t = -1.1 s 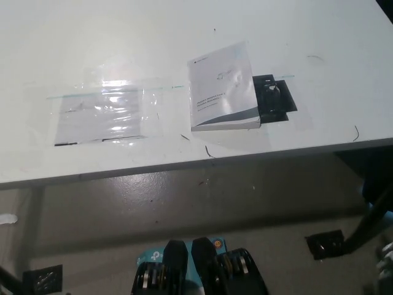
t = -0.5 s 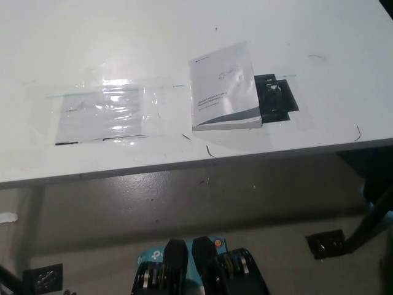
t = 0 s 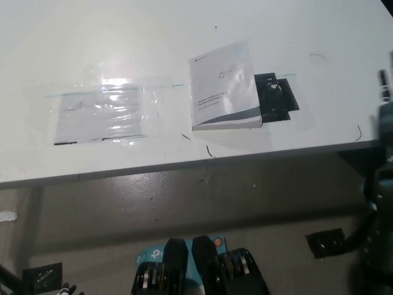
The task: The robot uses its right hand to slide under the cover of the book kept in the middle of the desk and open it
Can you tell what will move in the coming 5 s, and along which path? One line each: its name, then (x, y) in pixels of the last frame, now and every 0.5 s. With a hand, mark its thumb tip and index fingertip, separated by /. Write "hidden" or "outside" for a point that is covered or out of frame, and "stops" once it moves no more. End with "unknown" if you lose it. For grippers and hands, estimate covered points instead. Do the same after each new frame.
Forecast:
white paperback book: (223, 88) (223, 88) (223, 88) (223, 88) (222, 86) (221, 83) (221, 85) (215, 82) (209, 80) (195, 83) (192, 89)
right black robot hand: (391, 53)/(392, 65) (320, 66)/(348, 72) (277, 74)/(305, 81) (257, 90)/(283, 93) (242, 84)/(270, 85) (217, 80)/(250, 80) (192, 88)/(227, 81) (174, 101)/(211, 86) (150, 76)/(179, 29) (157, 123)/(160, 73) (168, 141)/(170, 85)
left black robot hand: (66, 284)/(74, 286) (66, 283)/(73, 286) (66, 283)/(74, 285) (65, 282)/(74, 284) (67, 281)/(76, 283) (68, 281)/(77, 283) (70, 278)/(80, 281) (77, 273)/(86, 275) (80, 268)/(90, 270) (82, 265)/(90, 268) (82, 264)/(90, 267)

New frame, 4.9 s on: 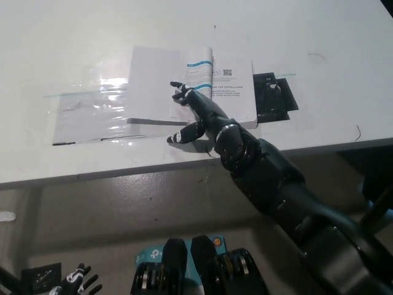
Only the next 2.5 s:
right black robot hand: (168, 140)/(171, 84) (165, 146)/(166, 88) (186, 96)/(212, 48) (240, 76)/(279, 40) (333, 128)/(368, 110) outside
left black robot hand: (82, 264)/(90, 267) (82, 265)/(91, 268) (82, 268)/(90, 271) (84, 274)/(92, 277) (86, 280)/(93, 283) (78, 286)/(85, 289)

